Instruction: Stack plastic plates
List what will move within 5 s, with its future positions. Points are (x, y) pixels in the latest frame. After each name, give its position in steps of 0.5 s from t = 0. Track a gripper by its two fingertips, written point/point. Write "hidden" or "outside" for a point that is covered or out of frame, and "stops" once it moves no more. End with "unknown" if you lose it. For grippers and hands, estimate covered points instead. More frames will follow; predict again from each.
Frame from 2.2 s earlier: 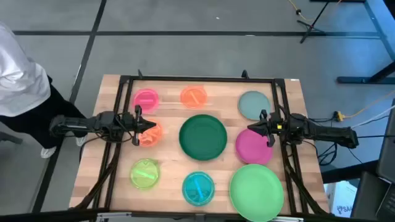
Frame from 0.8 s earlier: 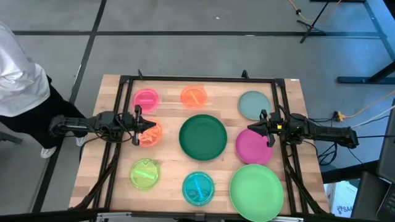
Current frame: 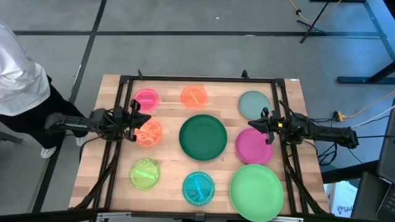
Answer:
dark green plate: (203, 138) (203, 138) (203, 138) (203, 138) (203, 138) (203, 138) (203, 138) (202, 138) (205, 135) (222, 145) (239, 155)
robot's left gripper: (151, 117)/(151, 117) (167, 117)/(167, 117) (186, 114)/(186, 114) (175, 109)/(175, 109) (177, 110)/(177, 111) (176, 105)/(176, 105) (176, 105)/(176, 105) (176, 105)/(176, 105) stops
robot's right gripper: (248, 123)/(248, 123) (245, 124)/(245, 124) (237, 123)/(237, 123) (224, 121)/(224, 121) (220, 121)/(223, 116) (218, 120)/(222, 115) (214, 125)/(218, 120) (215, 124)/(216, 122) (216, 117)/(216, 117) (226, 118)/(226, 118) (244, 128)/(244, 128)

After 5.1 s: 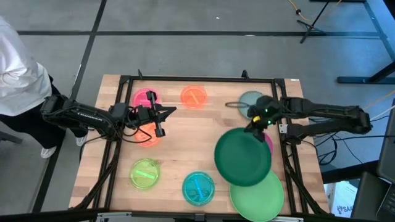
dark green plate: (243, 157) (254, 181) (255, 186) (256, 191) (256, 192) (256, 192) (256, 192) (256, 192) (255, 194) stops
magenta plate: (254, 146) (254, 146) (254, 146) (254, 146) (254, 146) (254, 146) (254, 146) (254, 146) (249, 145) (242, 143) (241, 149)
robot's right gripper: (244, 132)/(244, 132) (252, 153)/(252, 153) (255, 163)/(255, 163) (255, 164)/(255, 163) (253, 165)/(253, 159) (243, 149)/(244, 142) (242, 138)/(243, 132) (245, 134)/(245, 128) (245, 134)/(245, 132) (238, 125)/(238, 125) (243, 128)/(243, 128)

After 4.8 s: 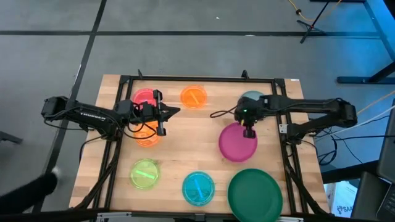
magenta plate: (238, 142) (246, 163) (253, 188) (254, 196) stops
robot's right gripper: (239, 124)/(239, 124) (246, 142)/(246, 142) (251, 167)/(251, 167) (251, 175)/(251, 174) (252, 177)/(251, 174) (249, 160)/(248, 155) (245, 127)/(246, 123) (247, 121)/(248, 117) stops

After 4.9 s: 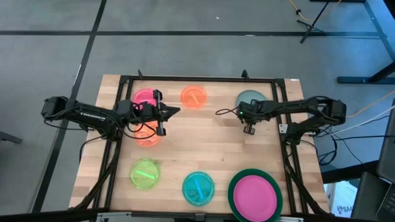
dark green plate: (255, 197) (255, 197) (255, 197) (255, 197) (255, 197) (255, 197) (253, 194) (248, 174) (246, 168) stops
magenta plate: (255, 198) (255, 198) (255, 198) (255, 198) (255, 198) (255, 198) (251, 191) (246, 169) (246, 163) stops
grey-blue plate: (252, 104) (246, 110) (245, 130) (250, 162) (252, 181) (254, 194) (250, 187) (246, 167) (247, 164) stops
robot's right gripper: (248, 118)/(248, 118) (246, 125)/(246, 125) (246, 146)/(246, 146) (257, 177)/(257, 177) (265, 201)/(265, 200) (265, 211)/(265, 211) (259, 207)/(259, 207) (252, 185)/(252, 185) (252, 182)/(252, 182) (250, 186)/(250, 181) (241, 174)/(239, 167)

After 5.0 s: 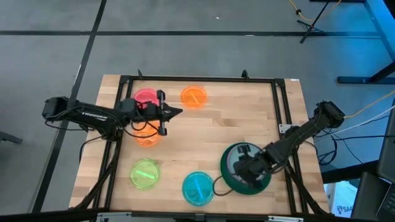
translucent orange plate: (194, 97) (194, 97) (194, 97) (194, 97) (194, 96) (197, 99) (201, 105) (206, 111) (211, 118) (215, 123) (217, 124)
robot's left gripper: (183, 110)/(183, 111) (192, 111)/(192, 112) (189, 98)/(190, 101) (190, 102)/(191, 107) (191, 105)/(191, 110) (189, 105)/(189, 108) (191, 106)/(191, 106) (200, 119)/(200, 119) (203, 131)/(203, 131) (205, 135)/(204, 135) (205, 135)/(205, 135)
robot's right gripper: (241, 174)/(239, 167) (222, 166)/(219, 159) (218, 167)/(217, 160) (217, 163)/(216, 157) (216, 158)/(215, 152) (216, 158)/(215, 152) (213, 155)/(213, 149) (216, 144)/(216, 138) (216, 134)/(216, 128) (219, 135)/(219, 130) (220, 134)/(220, 133)

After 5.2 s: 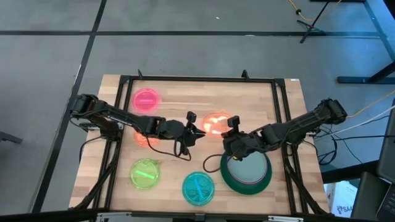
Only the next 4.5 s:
translucent orange plate: (218, 124) (235, 144) (248, 160) stops
translucent teal plate: (198, 188) (198, 188) (198, 188) (198, 188) (198, 188) (198, 187) (196, 184) (196, 180) (200, 174) (204, 168)
robot's left gripper: (205, 134)/(204, 135) (201, 131)/(201, 134) (202, 131)/(203, 135) (200, 148)/(199, 154) (195, 163)/(195, 168) (195, 169)/(195, 174) (196, 172)/(196, 174) (200, 158)/(200, 158) stops
robot's right gripper: (222, 134)/(222, 134) (241, 163)/(241, 163) (248, 168)/(248, 167) (242, 174)/(243, 166) (230, 179)/(230, 171) (230, 180)/(230, 172) (228, 177)/(228, 169) (213, 175)/(214, 167) (211, 167)/(213, 159) (212, 159)/(213, 156)

